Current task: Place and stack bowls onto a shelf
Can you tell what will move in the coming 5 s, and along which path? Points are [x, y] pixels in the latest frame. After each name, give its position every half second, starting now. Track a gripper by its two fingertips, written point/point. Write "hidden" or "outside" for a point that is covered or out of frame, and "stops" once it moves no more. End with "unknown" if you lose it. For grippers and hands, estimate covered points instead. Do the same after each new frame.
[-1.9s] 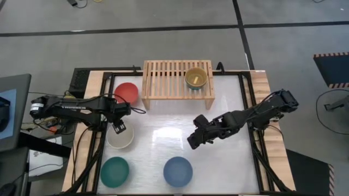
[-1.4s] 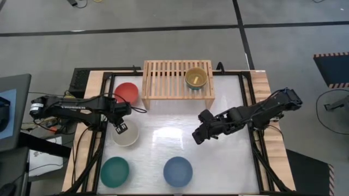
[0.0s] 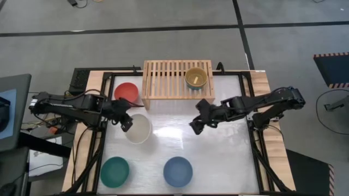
white bowl: [138, 129] [144, 125] [151, 88] [159, 76] [161, 72] stops
blue bowl: [178, 171] [178, 171] [178, 171] [178, 171] [178, 171] [178, 171] [178, 171] [178, 171] [178, 171] [178, 171] [175, 159]
robot's left gripper: [133, 120]/[133, 120] [138, 114]/[138, 114] [142, 80]/[142, 80] [150, 69]/[150, 69] [146, 62]/[149, 64] [131, 65]/[135, 68] [128, 81]/[132, 84] [135, 110]/[137, 114] [144, 120]/[145, 125] [147, 131]/[148, 137] [146, 131]/[147, 137]
robot's right gripper: [190, 124]/[196, 119] [175, 120]/[179, 115] [180, 117]/[185, 112] [190, 120]/[195, 115] [195, 111]/[200, 106] [192, 108]/[196, 103] [185, 122]/[188, 116] [185, 148]/[190, 143] [187, 154]/[192, 150] [182, 160]/[187, 156] [186, 158]/[188, 157]

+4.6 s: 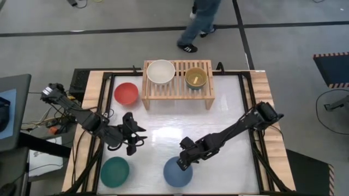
blue bowl: [178, 171] [174, 155] [171, 139] [167, 123] [169, 112] [167, 106] [165, 99] [161, 82] [160, 66] [162, 68] [160, 71]
robot's left gripper: [147, 132]/[148, 137] [146, 131]/[147, 137] [147, 126]/[148, 132] [152, 113]/[154, 118] [156, 105]/[159, 110] [157, 98]/[159, 101] [155, 91]/[155, 91] [148, 67]/[148, 67] [151, 58]/[151, 58] [152, 60]/[152, 60] [150, 62]/[152, 63]
robot's right gripper: [183, 161]/[188, 157] [188, 156]/[188, 156] [182, 135]/[182, 135] [178, 110]/[179, 110] [182, 100]/[183, 100] [178, 96]/[179, 96] [173, 92]/[175, 90] [179, 76]/[189, 68] [185, 74]/[195, 66] [191, 74]/[200, 66] [192, 73]/[202, 65]

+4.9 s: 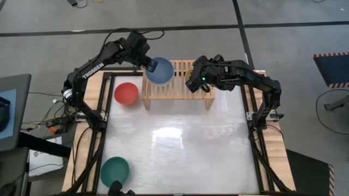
green bowl: [115, 172] [115, 172] [115, 172] [115, 172] [115, 172] [115, 172] [115, 172] [115, 172] [115, 172] [115, 171] [118, 164]
robot's left gripper: [150, 62]/[151, 63] [139, 56]/[144, 59] [142, 64]/[147, 67] [136, 58]/[141, 61] [132, 87]/[136, 91] [130, 124]/[131, 130] [124, 147]/[122, 153] [119, 163]/[117, 169] [119, 162]/[118, 167] [119, 156]/[118, 159] [123, 154]/[123, 154]
robot's right gripper: [192, 73]/[202, 65] [194, 74]/[203, 66] [194, 73]/[203, 66] [194, 72]/[204, 65] [191, 88]/[199, 81] [166, 103]/[172, 96] [169, 110]/[177, 103] [176, 123]/[184, 117] stops

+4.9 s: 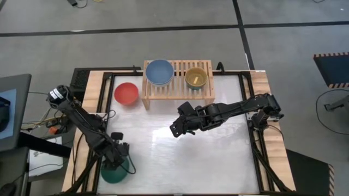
green bowl: [115, 168] [131, 148] [151, 89] [158, 65] [159, 67] [159, 70] stops
robot's left gripper: [120, 155]/[120, 155] [134, 134]/[134, 134] [151, 79]/[151, 79] [152, 52]/[152, 52] [151, 59]/[151, 59] [147, 59]/[151, 62] [140, 57]/[145, 61] [137, 57]/[142, 61] [126, 62]/[131, 65] [123, 78]/[127, 81] [121, 83]/[126, 85]
robot's right gripper: [174, 124]/[182, 118] [185, 114]/[193, 108] [197, 94]/[206, 89] [202, 87]/[211, 82] [205, 86]/[215, 81] [205, 88]/[214, 83] [204, 92]/[214, 87] [205, 94]/[214, 88] [207, 91]/[216, 86] [210, 89]/[220, 83] [212, 86]/[222, 80]

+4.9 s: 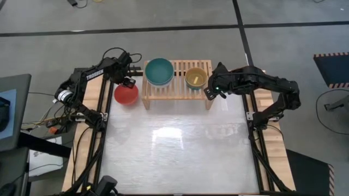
red bowl: [126, 94] [133, 89] [132, 77] [143, 73] [155, 68] [160, 68] stops
robot's left gripper: [121, 83]/[126, 85] [123, 86]/[124, 86] [122, 74]/[122, 74] [116, 44]/[116, 44] [145, 54]/[145, 54] [151, 62]/[153, 63] [136, 53]/[141, 58] [139, 86]/[139, 88] [143, 101]/[143, 101] [133, 107]/[133, 107] [130, 108]/[130, 108]
robot's right gripper: [212, 86]/[221, 80] [212, 85]/[222, 79] [212, 86]/[221, 79] [211, 83]/[220, 77] [210, 84]/[220, 78] [211, 84]/[221, 78] [198, 81]/[204, 73] [192, 104]/[191, 97] [209, 95]/[209, 93] [218, 105]/[218, 105] [223, 109]/[223, 109]

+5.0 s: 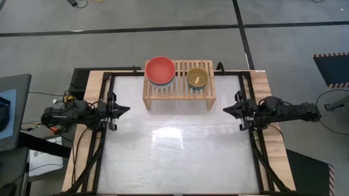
robot's left gripper: [130, 108]/[130, 108] [132, 114]/[132, 114] [136, 114]/[136, 114] [135, 110]/[135, 110] [136, 111]/[136, 111] [138, 113]/[138, 113] stops

